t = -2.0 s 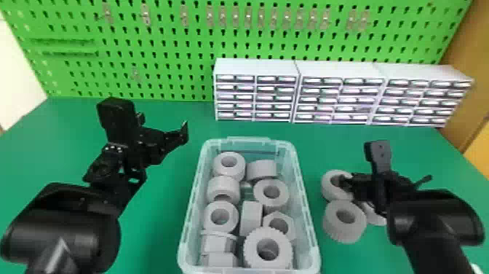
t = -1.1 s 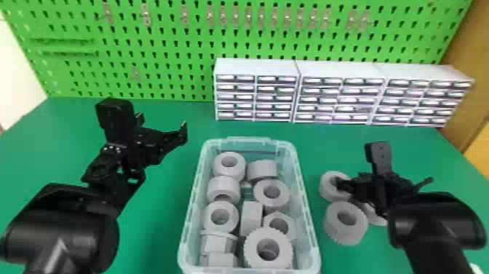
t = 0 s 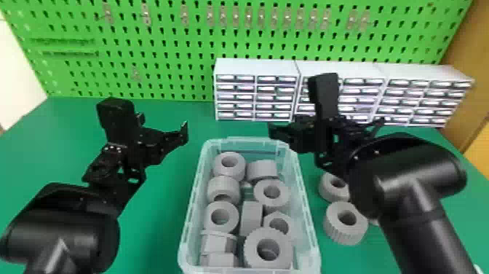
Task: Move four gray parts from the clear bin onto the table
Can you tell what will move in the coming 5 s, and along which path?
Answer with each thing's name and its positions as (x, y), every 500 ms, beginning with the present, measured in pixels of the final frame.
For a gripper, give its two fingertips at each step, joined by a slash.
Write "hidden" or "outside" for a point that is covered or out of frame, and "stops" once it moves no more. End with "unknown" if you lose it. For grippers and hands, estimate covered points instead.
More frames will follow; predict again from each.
robot's left gripper: (149, 116)/(188, 124) (147, 116)/(187, 124) (147, 114)/(187, 122) (149, 114)/(188, 122) (152, 114)/(191, 122) (153, 115)/(192, 123) (154, 115)/(192, 124) (155, 116)/(193, 124) (157, 117)/(194, 126) stops
robot's right gripper: (270, 123)/(293, 116) (253, 135)/(277, 127) (243, 155)/(266, 146) (247, 169)/(270, 159) (258, 181)/(282, 174) (256, 189)/(281, 182) (259, 190)/(284, 184) (260, 187)/(284, 182) (255, 180)/(279, 178) (251, 185)/(274, 183) (253, 186)/(275, 185)

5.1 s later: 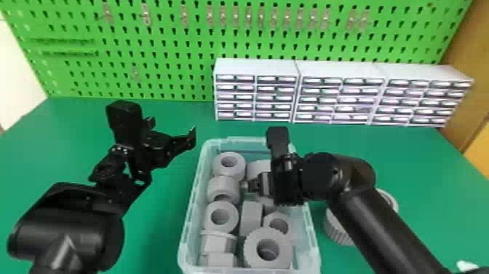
gray ridged gear: (270, 195) (270, 195) (272, 195) (274, 196) (273, 196) (271, 195) (269, 186) (264, 165) (270, 141) (288, 139) (336, 145)
gray bearing: (261, 171) (261, 171) (262, 173) (262, 175) (262, 176) (262, 175) (260, 171) (257, 165) (262, 185) stops
robot's right gripper: (254, 186)/(276, 185) (251, 187)/(272, 185) (252, 191)/(274, 188) (255, 194)/(277, 191) (259, 196)/(274, 194) (262, 198)/(271, 197) (254, 179)/(263, 177) (247, 152)/(256, 151) (252, 127)/(262, 127) (265, 122)/(275, 121) (318, 123)/(329, 123)

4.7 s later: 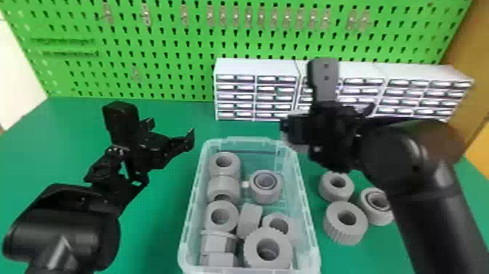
gray ridged gear: (303, 136) (358, 150) (374, 187) (391, 224) (401, 248) (401, 251) (397, 247) (388, 243) stops
robot's left gripper: (159, 121)/(195, 130) (157, 120)/(193, 129) (159, 119)/(195, 129) (163, 119)/(199, 128) (164, 119)/(200, 129) (163, 118)/(199, 128) (163, 119)/(199, 128) (164, 119)/(199, 128) (162, 119)/(198, 128) (164, 108)/(201, 118) (145, 105)/(184, 113)
robot's right gripper: (286, 119)/(296, 119) (341, 133)/(352, 133) (369, 164)/(381, 166) (381, 199)/(393, 202) (380, 237)/(391, 239) (379, 231)/(391, 233) (376, 229)/(394, 231) (375, 228)/(396, 230) (374, 208)/(399, 211) (390, 157)/(420, 160) (395, 119)/(426, 120)

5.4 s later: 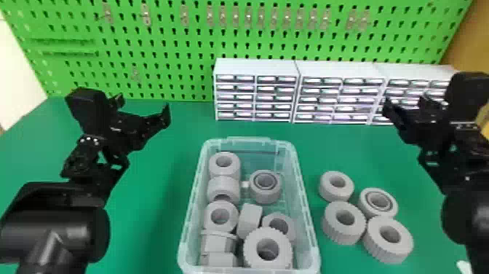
robot's left gripper: (128, 96)/(169, 104) (117, 88)/(160, 96) (115, 80)/(159, 89) (114, 79)/(159, 88) (109, 75)/(154, 84) (108, 73)/(154, 82) (110, 73)/(156, 82) (110, 73)/(155, 82) (111, 69)/(157, 78) stops
robot's right gripper: (389, 97)/(419, 96) (381, 90)/(411, 88) (380, 93)/(410, 92) (386, 96)/(416, 94) (380, 99)/(409, 98) (372, 97)/(401, 96) (365, 94)/(393, 93) (369, 92)/(398, 91) (381, 86)/(411, 84) (380, 85)/(410, 84) (385, 84)/(415, 83)

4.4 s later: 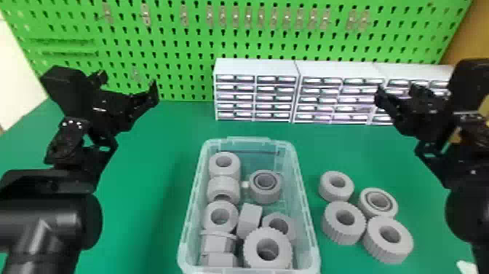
robot's left gripper: (111, 71)/(157, 80) (112, 70)/(157, 79) (112, 68)/(158, 77) (113, 70)/(158, 79) (110, 71)/(156, 79) (111, 69)/(157, 78) (114, 71)/(159, 80) (113, 69)/(159, 78) (114, 64)/(160, 73) (115, 65)/(161, 74) (114, 61)/(161, 70)
robot's right gripper: (380, 85)/(410, 84) (383, 84)/(413, 83) (384, 81)/(415, 80) (383, 82)/(414, 81) (382, 84)/(412, 83) (383, 83)/(414, 82) (386, 82)/(417, 80) (387, 83)/(418, 81) (390, 81)/(421, 80) (390, 79)/(421, 77) (389, 75)/(420, 73)

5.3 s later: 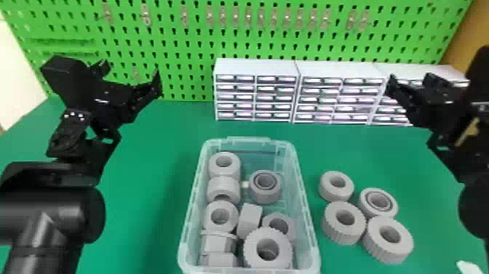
robot's left gripper: (114, 62)/(160, 71) (111, 59)/(158, 68) (108, 61)/(155, 70) (105, 64)/(153, 72) (106, 61)/(154, 70) (107, 62)/(155, 70) (108, 62)/(156, 71) (107, 65)/(154, 74) (104, 62)/(152, 70) stops
robot's right gripper: (393, 75)/(425, 73) (394, 73)/(426, 72) (389, 74)/(420, 72) (388, 80)/(419, 78) (387, 74)/(419, 72) (385, 77)/(416, 76) (385, 80)/(416, 79) (387, 82)/(418, 80) (384, 79)/(415, 77) (381, 77)/(412, 75) (376, 74)/(406, 72)

